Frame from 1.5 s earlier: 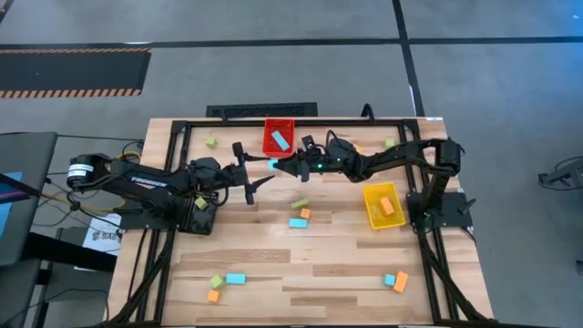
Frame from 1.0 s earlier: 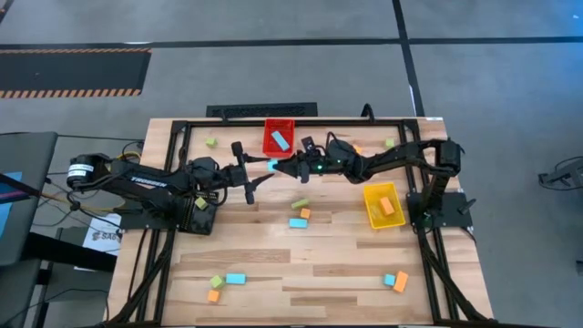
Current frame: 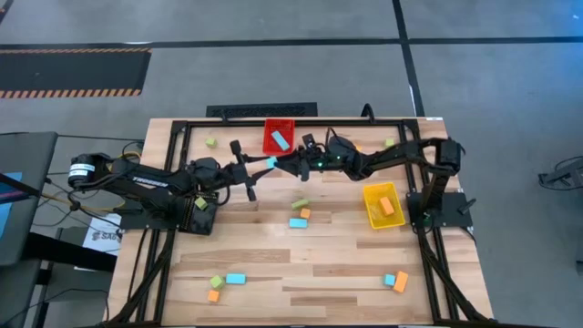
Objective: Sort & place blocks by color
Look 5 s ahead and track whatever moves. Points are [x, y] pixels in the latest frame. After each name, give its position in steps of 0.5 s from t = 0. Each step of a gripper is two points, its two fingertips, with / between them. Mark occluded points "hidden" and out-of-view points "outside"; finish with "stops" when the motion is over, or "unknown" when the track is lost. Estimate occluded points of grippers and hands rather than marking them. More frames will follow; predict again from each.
blue cube: [271, 162] [273, 153] [275, 144] stops
robot's left gripper: [271, 158]/[273, 165] [261, 143]/[265, 149] [271, 134]/[275, 139] [275, 132]/[279, 138] [267, 134]/[273, 144] [255, 151]/[260, 161] [276, 189]/[276, 200] [301, 196]/[301, 207] [297, 197]/[298, 207] [298, 198]/[299, 206] [289, 192]/[289, 194]
robot's right gripper: [275, 163]/[275, 159] [280, 149]/[282, 145] [289, 136]/[289, 132] [314, 138]/[320, 131] [331, 150]/[341, 142] [332, 181]/[340, 170] [329, 206]/[335, 192] stops

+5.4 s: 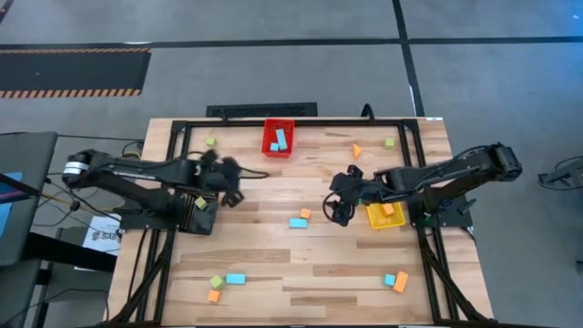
green rectangular block: hidden hidden [211, 193] hidden hidden hidden hidden hidden hidden [202, 229] [202, 229]
robot's left gripper: [233, 174]/[235, 177] [209, 199]/[211, 200] [197, 209]/[199, 210] [186, 212]/[187, 213] [187, 214]/[188, 215] [196, 217]/[198, 221] [190, 211]/[194, 222] [232, 226]/[230, 239] [224, 259]/[223, 273] [237, 263]/[234, 280] [242, 272]/[238, 287]
robot's right gripper: [324, 203]/[330, 189] [321, 195]/[326, 181] [321, 189]/[327, 175] [321, 193]/[327, 178] [322, 195]/[327, 181] [322, 196]/[328, 181] [322, 196]/[328, 181] [323, 202]/[327, 187] [321, 207]/[325, 192] [318, 221]/[321, 205] [324, 241]/[324, 223]

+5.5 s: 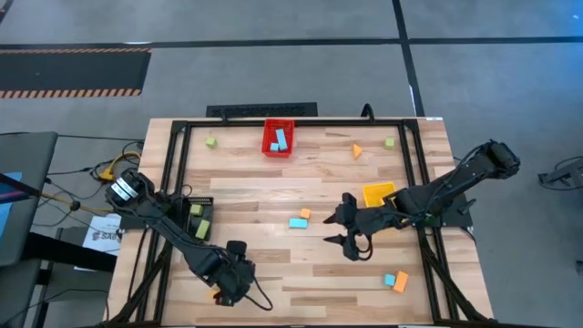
blue rectangular block: hidden hidden hidden [284, 196] [293, 182] [295, 179] [295, 179] [295, 179] [296, 179] [298, 174] [287, 154]
robot's left gripper: [243, 269]/[240, 284] [243, 270]/[240, 285] [243, 265]/[240, 276] [262, 236]/[262, 236] [269, 190]/[269, 190] [269, 170]/[270, 176] [267, 170]/[269, 183] [267, 170]/[268, 184] [266, 171]/[268, 184] [259, 166]/[261, 180] [246, 157]/[250, 171]
robot's right gripper: [324, 241]/[325, 224] [327, 240]/[327, 223] [327, 240]/[327, 223] [335, 241]/[334, 223] [338, 227]/[336, 208] [312, 190]/[309, 174] [298, 181]/[294, 168] [296, 187]/[292, 174] [299, 190]/[296, 178] [298, 182]/[297, 177] [275, 144]/[277, 139]

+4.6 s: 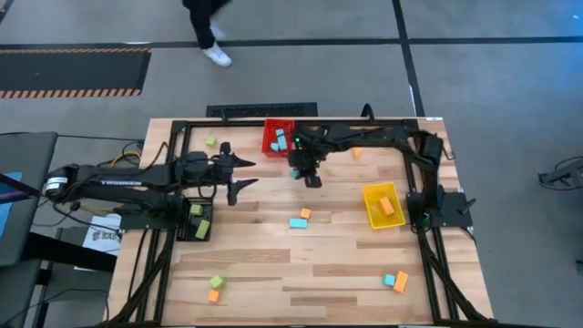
blue rectangular block: [297, 171] [284, 150] [275, 134] stops
blue cube: [389, 280] [389, 280] [389, 280] [389, 280] [389, 280] [389, 280] hidden hidden hidden [343, 240] [317, 190]
robot's left gripper: [255, 165]/[258, 178] [246, 158]/[250, 171] [246, 159]/[250, 172] [245, 160]/[249, 173] [248, 188]/[248, 202] [253, 184]/[254, 199] [258, 179]/[259, 194] stops
robot's right gripper: [296, 179]/[295, 174] [274, 142]/[276, 137] [270, 141]/[275, 134] [273, 136]/[278, 124] [311, 155]/[314, 142] [353, 238]/[356, 224] [387, 279]/[394, 263] [390, 286]/[394, 270] [389, 285]/[392, 273] [353, 258]/[354, 250] [293, 182]/[294, 174]

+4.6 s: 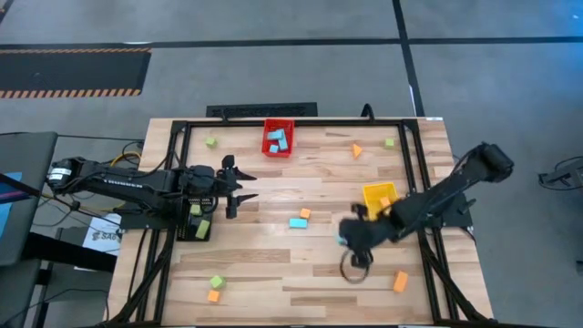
blue cube: [343, 240] [310, 177] [282, 128] hidden [278, 149] stops
robot's left gripper: [257, 180]/[258, 194] [256, 183]/[257, 197] [256, 182]/[257, 196] [255, 183]/[256, 196] [250, 186]/[252, 200] [247, 230]/[242, 243] [226, 252]/[226, 264] [214, 272]/[219, 283] [213, 270]/[220, 282] [213, 269]/[219, 281] [211, 269]/[210, 284]
robot's right gripper: [341, 245]/[342, 237] [287, 165]/[289, 157] [278, 131]/[282, 127] [274, 136]/[280, 129] [283, 144]/[288, 136] [302, 173]/[303, 162] [312, 188]/[315, 176] [312, 194]/[314, 182] [313, 199]/[314, 186] stops

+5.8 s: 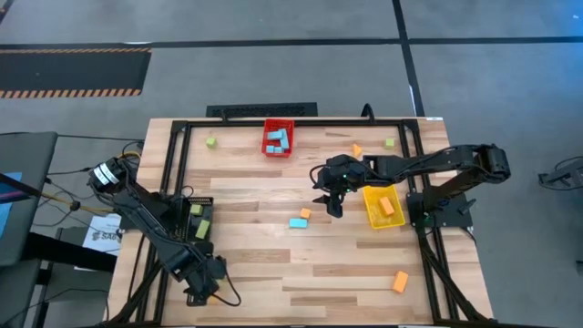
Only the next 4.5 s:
green cube: [216, 280] [216, 283] [216, 285] [217, 284] [219, 282] [220, 280] hidden hidden [220, 244] [204, 220]
robot's left gripper: [210, 273]/[208, 287] [206, 271]/[203, 285] [208, 271]/[205, 282] [210, 272]/[209, 275] [206, 263]/[206, 271] [211, 258]/[214, 271] [216, 260]/[219, 273] [220, 263]/[220, 264] [225, 228]/[225, 229] [196, 206]/[197, 207]

